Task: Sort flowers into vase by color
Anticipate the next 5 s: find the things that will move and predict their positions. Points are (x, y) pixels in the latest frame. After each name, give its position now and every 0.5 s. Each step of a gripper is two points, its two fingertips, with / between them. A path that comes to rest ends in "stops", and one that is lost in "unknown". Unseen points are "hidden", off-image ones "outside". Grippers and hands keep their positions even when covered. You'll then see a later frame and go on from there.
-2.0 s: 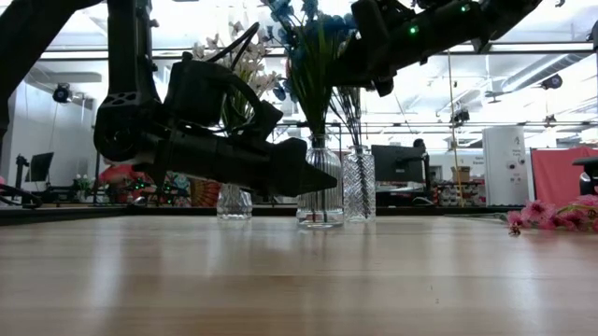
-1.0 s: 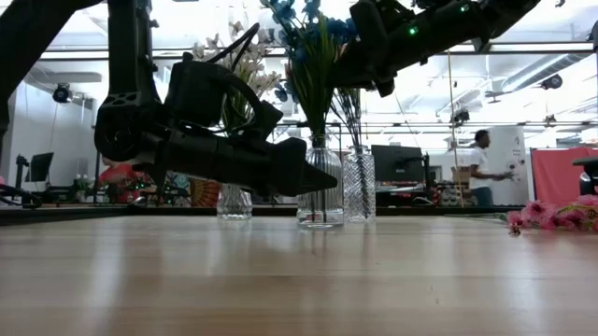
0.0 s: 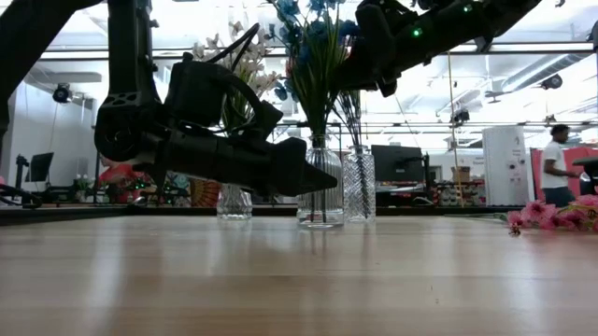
robot's right gripper: (325, 92)/(325, 92) (330, 80)/(335, 87) (328, 92)/(335, 103) (312, 82)/(318, 88) (314, 86)/(315, 86) (314, 97)/(315, 97) (318, 104)/(319, 104) (320, 108)/(321, 109) (320, 109)/(321, 109) (322, 108)/(323, 109) (325, 117)/(325, 118)

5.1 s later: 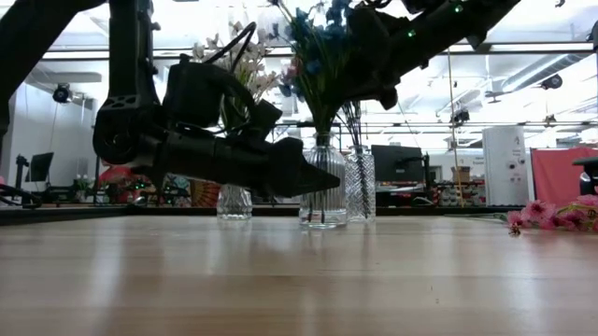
robot's left gripper: (317, 183)/(333, 185) (317, 176)/(333, 175) (322, 183)/(340, 183) (321, 186)/(339, 187) (320, 187)/(338, 189) (319, 191)/(338, 193) (306, 181)/(322, 184) (257, 182)/(265, 188) (224, 132)/(221, 128) (209, 122)/(208, 114) (210, 125)/(208, 117)
robot's right gripper: (326, 122)/(327, 122) (326, 128)/(326, 129) (322, 111)/(323, 112) (339, 70)/(343, 80) (386, 74)/(388, 87) (394, 88)/(396, 99) (403, 88)/(406, 101) (488, 144)/(501, 144) (482, 171)/(503, 166) (480, 211)/(499, 206) (488, 220)/(502, 217)

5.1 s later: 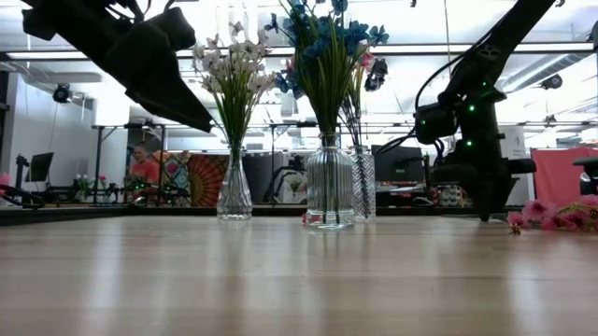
pink flower bunch: (542, 216) (557, 215) (533, 174) (541, 147) (550, 120) (553, 100) (532, 112) (503, 103) (477, 109) (459, 129) (456, 120)
robot's left gripper: (210, 126)/(208, 120) (213, 126)/(210, 120) (227, 83)/(222, 73) outside outside outside outside outside outside outside outside
robot's right gripper: (490, 219)/(500, 217) (495, 216)/(496, 216) (467, 141)/(467, 141) (447, 51)/(447, 51) outside/(453, 0) outside outside outside outside outside outside

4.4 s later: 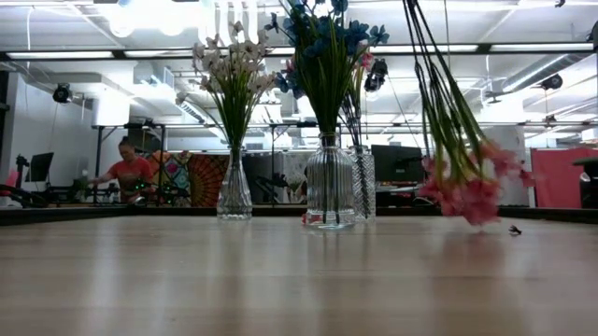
pink flower bunch: (460, 131) (457, 122) (454, 113) (451, 105) (425, 32) hidden hidden hidden hidden hidden hidden

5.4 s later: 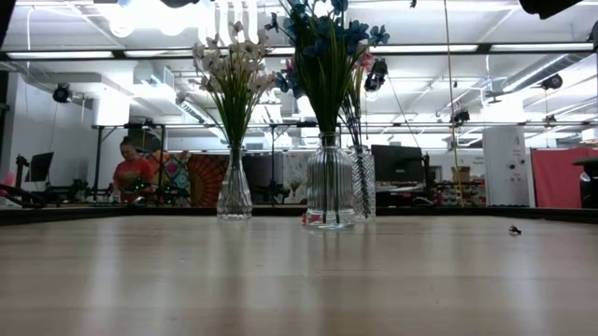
pink flower bunch: hidden hidden hidden hidden hidden (403, 7) hidden (402, 11) (396, 19) (391, 21) (390, 26)
robot's left gripper: outside outside outside outside outside outside outside outside outside (244, 14)/(245, 7) (242, 27)/(245, 23)
robot's right gripper: outside outside outside outside outside outside outside outside (378, 18)/(377, 18) (370, 41)/(370, 41) (370, 48)/(370, 48)

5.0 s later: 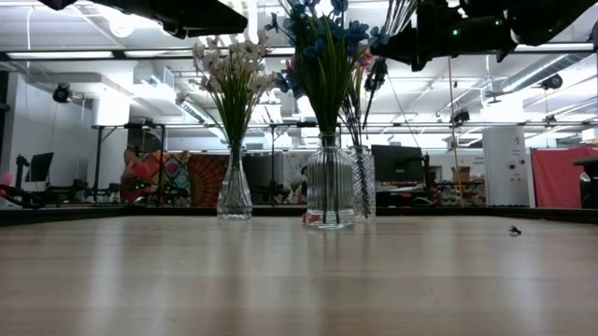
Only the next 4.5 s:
pink flower bunch: (390, 26) (385, 39) (383, 47) (381, 54) (381, 50) (383, 45) (377, 52) (374, 61) (372, 69) (369, 77)
robot's left gripper: (242, 27)/(245, 23) (248, 32)/(252, 28) (262, 62)/(268, 61) (264, 59)/(270, 57) (264, 60)/(270, 58) (263, 62)/(270, 61) stops
robot's right gripper: (370, 48)/(370, 48) (361, 70)/(361, 70) (358, 80)/(358, 80) (356, 90)/(356, 90) (356, 86)/(357, 89) (366, 63)/(367, 68) (358, 78)/(358, 78) (358, 90)/(358, 90) (358, 103)/(358, 103) (355, 117)/(355, 117)

